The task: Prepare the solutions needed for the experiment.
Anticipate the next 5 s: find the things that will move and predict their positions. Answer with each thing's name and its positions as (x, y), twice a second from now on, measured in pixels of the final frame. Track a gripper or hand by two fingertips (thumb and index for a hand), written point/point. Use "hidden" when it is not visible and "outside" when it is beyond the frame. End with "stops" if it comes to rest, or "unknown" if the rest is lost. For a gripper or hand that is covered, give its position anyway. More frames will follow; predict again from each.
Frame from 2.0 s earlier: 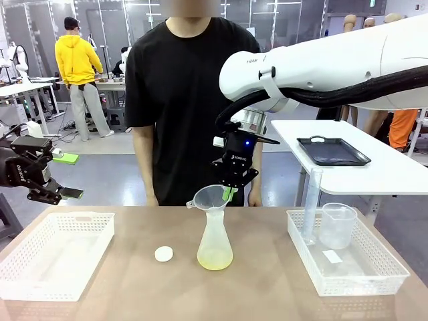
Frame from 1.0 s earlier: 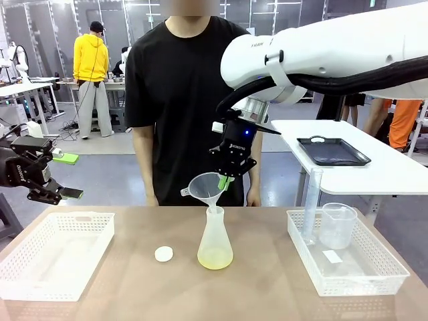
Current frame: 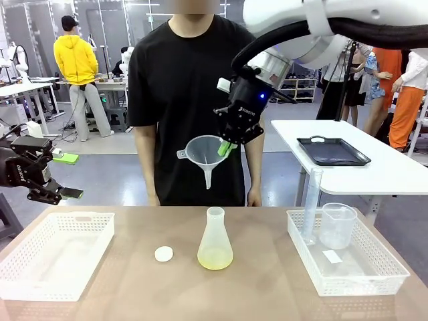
translucent plastic funnel: (205, 156) (251, 160) (281, 170) (301, 185) (321, 199) (332, 217) (342, 236) (350, 251) stops
conical flask with yellow liquid: (215, 240) (215, 240) (215, 240) (215, 240) (215, 240) (215, 235) (216, 228) (216, 217) (215, 197) (213, 199) (209, 196)
white screw cap: (164, 253) (164, 253) (164, 253) (164, 253) (164, 253) (164, 253) (164, 253) (164, 253) (164, 253) (168, 244) (191, 196)
hand on the left: (160, 213)/(157, 223) (160, 213)/(157, 223) (165, 208)/(161, 217) (173, 198)/(168, 208) (180, 189)/(175, 198) (191, 189)/(189, 201) (203, 190)/(206, 205) (213, 188)/(221, 204) (207, 184)/(210, 197) (179, 229)/(166, 244) (192, 187)/(188, 198)
hand on the right: (249, 207)/(255, 213) (249, 207)/(255, 213) (249, 206)/(255, 212) (249, 206)/(254, 212) (249, 205)/(254, 211) (250, 201)/(254, 206) (252, 195)/(255, 200) (248, 189)/(249, 194) (220, 184)/(223, 193) (205, 182)/(216, 187) (207, 175)/(211, 184)
robot's right gripper: (223, 154)/(222, 153) (267, 157)/(266, 157) (316, 174)/(315, 173) (315, 175)/(314, 175) (338, 201)/(337, 200) (374, 236)/(373, 236) (365, 242)/(355, 238) (365, 240)/(348, 232) stops

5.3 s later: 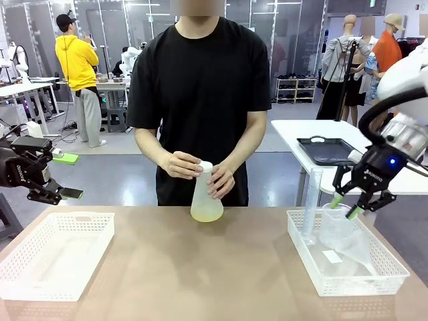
conical flask with yellow liquid: (207, 194) (206, 192) (206, 191) (205, 189) (207, 194) (201, 217) (194, 239) (194, 243) stops
white screw cap: (205, 167) (204, 165) (204, 164) (204, 163) (204, 167) (199, 189) (193, 211) (193, 215) stops
hand on the left: (201, 162)/(202, 170) (205, 154)/(202, 169) (210, 146)/(203, 168) (207, 151)/(201, 168) (204, 161)/(202, 173) (205, 184)/(198, 196) (204, 207)/(189, 220) (193, 210)/(175, 223) (167, 208)/(156, 219) (163, 206)/(157, 215) (225, 202)/(225, 211)
hand on the right: (209, 171)/(208, 183) (209, 169)/(208, 180) (209, 166)/(208, 178) (209, 165)/(208, 176) (210, 168)/(209, 179) (231, 182)/(232, 189) (250, 193)/(253, 197) (245, 192)/(250, 198) (242, 189)/(246, 195) (244, 186)/(247, 191) (264, 181)/(264, 187)
robot's left gripper: (80, 161)/(83, 193) (80, 161)/(84, 193) (80, 161)/(83, 193) (80, 161)/(84, 193) (80, 161)/(84, 193) (80, 161)/(84, 193) (80, 161)/(84, 193) (80, 161)/(84, 192) (87, 163)/(97, 173) (94, 162)/(103, 165) (96, 166)/(105, 162)
robot's right gripper: (349, 221)/(334, 210) (331, 192)/(322, 175) (333, 183)/(329, 148) (335, 187)/(332, 145) stops

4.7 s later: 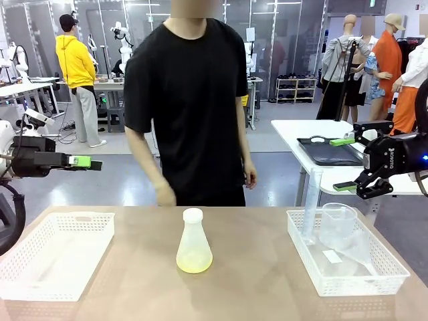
translucent plastic funnel: (353, 250) (353, 250) (353, 250) (343, 227) (330, 191) (319, 154) (326, 140) (342, 141) stops
white perforated plastic basket: (344, 253) (344, 253) (344, 253) (338, 231) (326, 195) (313, 157) (321, 142) (338, 143) stops
clear graduated cylinder: (312, 207) (312, 207) (312, 207) (312, 188) (305, 162) (297, 134) (305, 124) (319, 126) stops
clear plastic beaker: (337, 226) (337, 226) (337, 226) (333, 208) (323, 179) (312, 147) (319, 135) (333, 137) stops
hand on the left: (175, 206)/(169, 213) (259, 199)/(262, 209) (344, 259)/(347, 273) (351, 248)/(341, 263) (336, 207)/(323, 220) (322, 163)/(313, 174) (328, 146)/(321, 156) (344, 147)/(336, 157) (344, 149)/(335, 159) stops
hand on the right: (247, 183)/(251, 189) (275, 179)/(273, 185) (298, 197)/(295, 207) (304, 188)/(299, 196) (299, 164)/(294, 170) (294, 134)/(289, 140) (303, 124)/(299, 129) (318, 126)/(314, 132) (315, 129)/(310, 136) stops
robot's left gripper: (93, 162)/(103, 165) (100, 172)/(110, 157) (105, 175)/(112, 154) (109, 178)/(119, 157) (133, 213)/(153, 192) (135, 216)/(155, 196) (150, 220)/(169, 200) (162, 231)/(183, 212) (176, 231)/(196, 214) (176, 236)/(199, 222) (182, 236)/(205, 222)

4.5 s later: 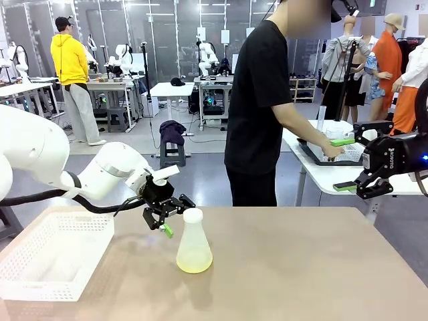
conical flask with yellow liquid: (194, 243) (194, 243) (194, 243) (194, 243) (194, 243) (192, 242) (190, 241) (188, 229) (179, 179) (140, 141) (81, 157)
white screw cap: (193, 215) (193, 215) (193, 215) (193, 215) (193, 215) (193, 214) (193, 213) (190, 201) (176, 150) (131, 112) (70, 129)
robot's left gripper: (176, 236)/(199, 222) (182, 236)/(205, 222) (186, 237)/(210, 224) (188, 236)/(212, 224) (193, 238)/(215, 227) (201, 236)/(211, 230) (205, 233)/(209, 231) (205, 227)/(211, 224) (204, 176)/(210, 173) (149, 127)/(155, 124) (86, 146)/(91, 142)

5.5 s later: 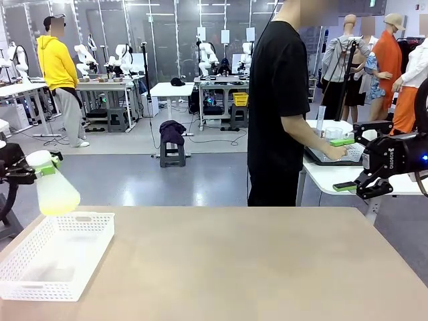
conical flask with yellow liquid: (53, 185) (59, 199) (64, 212) (67, 225) (65, 235) (63, 242) stops
white screw cap: (39, 159) (47, 172) (55, 186) (60, 198) (57, 207) (54, 215) stops
robot's left gripper: (59, 172)/(64, 168) (58, 179)/(63, 175) (71, 194)/(75, 190) (76, 214)/(81, 210) (72, 226)/(77, 221) (57, 236)/(76, 222) (49, 238)/(73, 220) (48, 239)/(75, 219) (47, 238)/(74, 218) (43, 233)/(68, 213) (7, 230)/(35, 212)

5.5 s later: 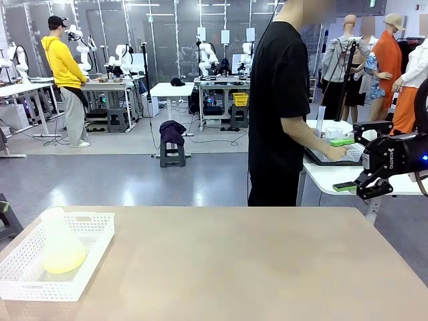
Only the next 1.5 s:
robot's left gripper: outside/(5, 209) outside/(14, 195) (7, 172)/(22, 197) (8, 173)/(23, 198)

